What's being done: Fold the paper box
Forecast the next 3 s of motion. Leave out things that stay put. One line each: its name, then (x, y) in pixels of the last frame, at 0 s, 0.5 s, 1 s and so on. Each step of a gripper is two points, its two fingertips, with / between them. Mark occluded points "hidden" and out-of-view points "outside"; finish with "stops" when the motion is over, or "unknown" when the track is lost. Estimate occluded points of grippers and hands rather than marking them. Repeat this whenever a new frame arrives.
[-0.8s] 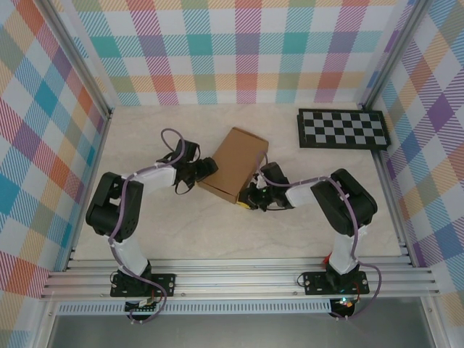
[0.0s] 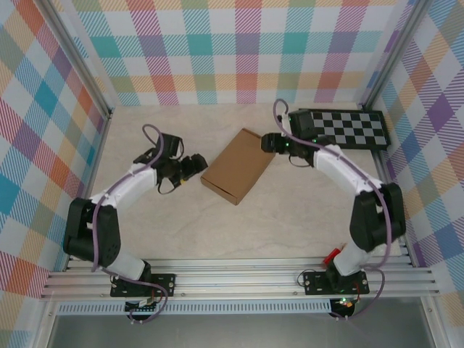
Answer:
robot's left gripper: (189, 178)/(205, 168) (204, 188)/(219, 177) (201, 156)/(216, 146) (157, 161)/(175, 151) (140, 188)/(163, 182) (148, 175)/(172, 172) (149, 174)/(173, 172)
robot's right gripper: (263, 144)/(278, 144) (260, 138)/(274, 138) (262, 158)/(275, 161) (287, 154)/(305, 156) (313, 177)/(338, 180) (304, 171)/(327, 170) (304, 168)/(327, 168)

